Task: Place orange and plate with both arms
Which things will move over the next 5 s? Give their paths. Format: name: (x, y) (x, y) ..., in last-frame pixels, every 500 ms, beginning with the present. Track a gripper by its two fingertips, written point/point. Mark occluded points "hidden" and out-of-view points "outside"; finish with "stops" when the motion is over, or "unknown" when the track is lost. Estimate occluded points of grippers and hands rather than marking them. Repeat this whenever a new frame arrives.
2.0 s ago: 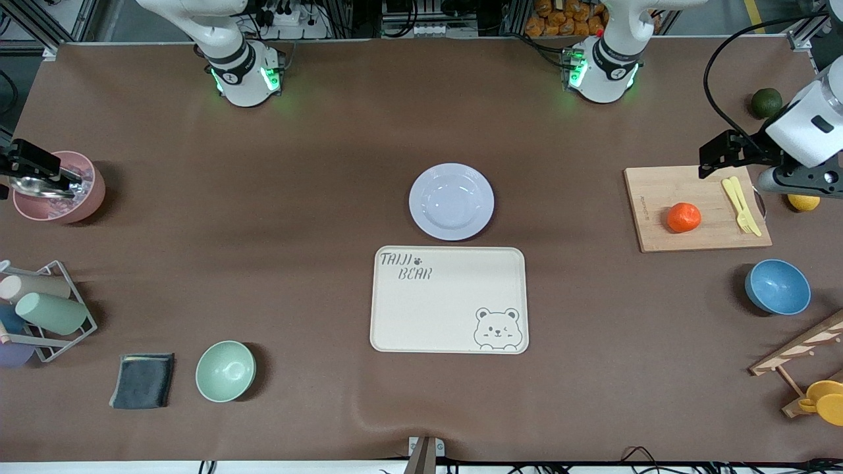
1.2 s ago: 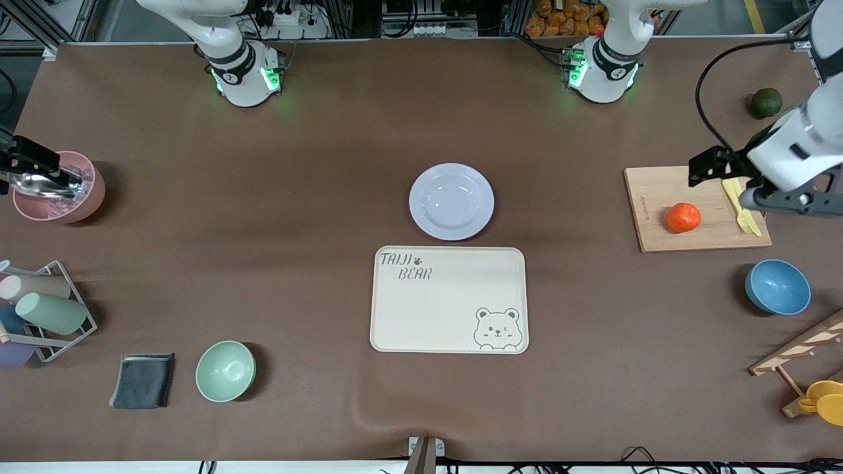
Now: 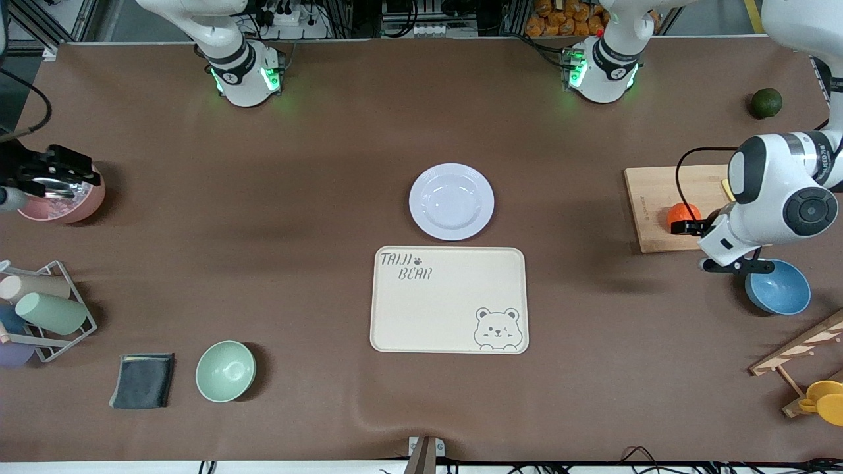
orange: (684, 217) (684, 217) (684, 217) (682, 217) (678, 216) (668, 220) (657, 224) (614, 221) (534, 209) hidden hidden
robot's left gripper: (679, 231)/(719, 231) (688, 218)/(724, 217) (680, 219)/(714, 219) (666, 223)/(699, 224) (662, 222)/(693, 222) (672, 220)/(695, 221) (664, 229)/(689, 232) (608, 233)/(635, 234) (528, 222)/(554, 219) (456, 204)/(481, 200) (441, 202)/(464, 198)
robot's right gripper: (48, 191)/(98, 181) (93, 205)/(138, 196) (139, 222)/(178, 215) (177, 227)/(209, 221) (203, 228)/(232, 222) (227, 231)/(253, 226) (260, 235)/(282, 230) (292, 235)/(308, 230) (316, 227)/(329, 223) (344, 221)/(356, 216) (363, 219)/(375, 214)

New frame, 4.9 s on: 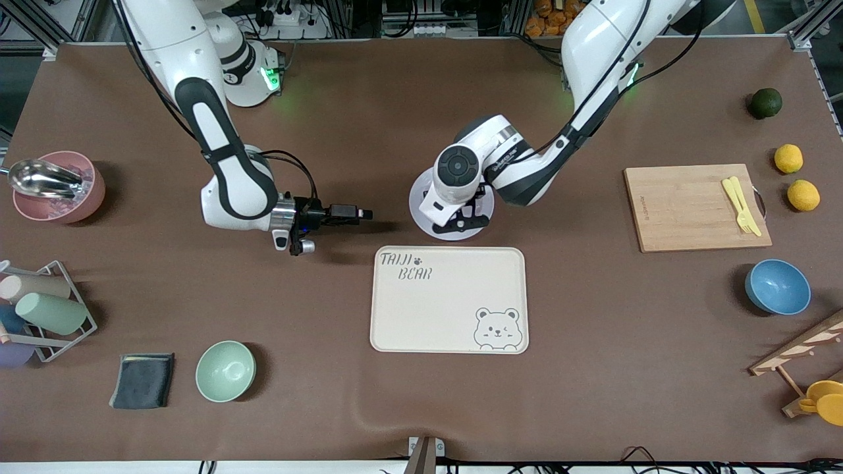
orange: hidden (464, 207) hidden (458, 201) (458, 204) (463, 210) (471, 220) (470, 244) (464, 279) (458, 307) (454, 313)
white round plate: (452, 201) (452, 201) (452, 201) (452, 201) (452, 201) (455, 204) (462, 209) (462, 232) (457, 265) (452, 293) (449, 300)
robot's left gripper: (441, 202)/(465, 198) (436, 205)/(470, 198) (442, 217)/(476, 209) (484, 255)/(519, 241) (540, 272)/(578, 257) (598, 274)/(639, 263) (617, 264)/(661, 256) (663, 218)/(714, 218) (696, 174)/(752, 177) (715, 164)/(771, 166) (714, 163)/(770, 164)
robot's right gripper: (360, 220)/(372, 215) (373, 217)/(386, 212) (384, 216)/(396, 210) (402, 209)/(412, 205) (413, 205)/(420, 202) (424, 202)/(425, 201) (429, 209)/(430, 209) (434, 214)/(434, 214) (429, 253)/(430, 253) (420, 283)/(420, 283) (416, 290)/(417, 290)

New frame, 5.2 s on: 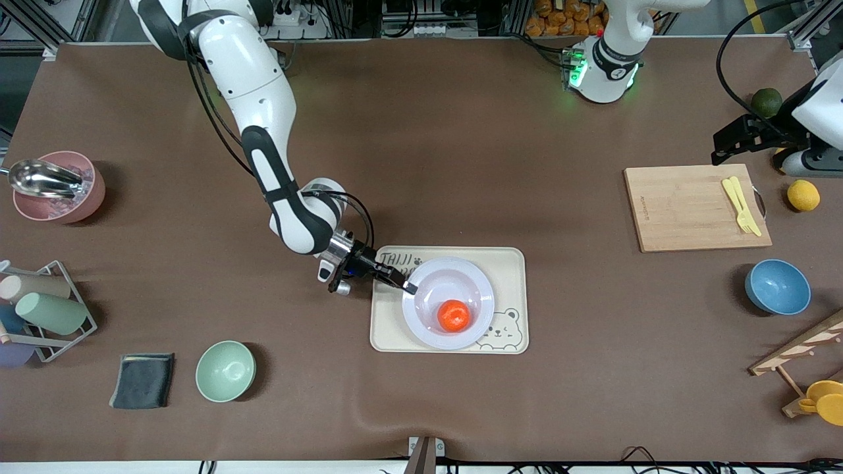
robot's left gripper: (715, 162)/(771, 163) (712, 160)/(770, 163) (705, 159)/(762, 163) (701, 158)/(759, 163) (695, 157)/(752, 163) (695, 157)/(752, 163) (695, 157)/(753, 163) (694, 158)/(752, 163) (701, 157)/(759, 162) stops
robot's right gripper: (416, 291)/(417, 291) (409, 288)/(417, 289) (392, 291)/(403, 294) (366, 294)/(377, 298) (306, 291)/(321, 297) (223, 277)/(242, 279) (169, 261)/(200, 253) (98, 217)/(138, 209) (71, 200)/(120, 190) (49, 201)/(102, 191) (47, 201)/(100, 192)

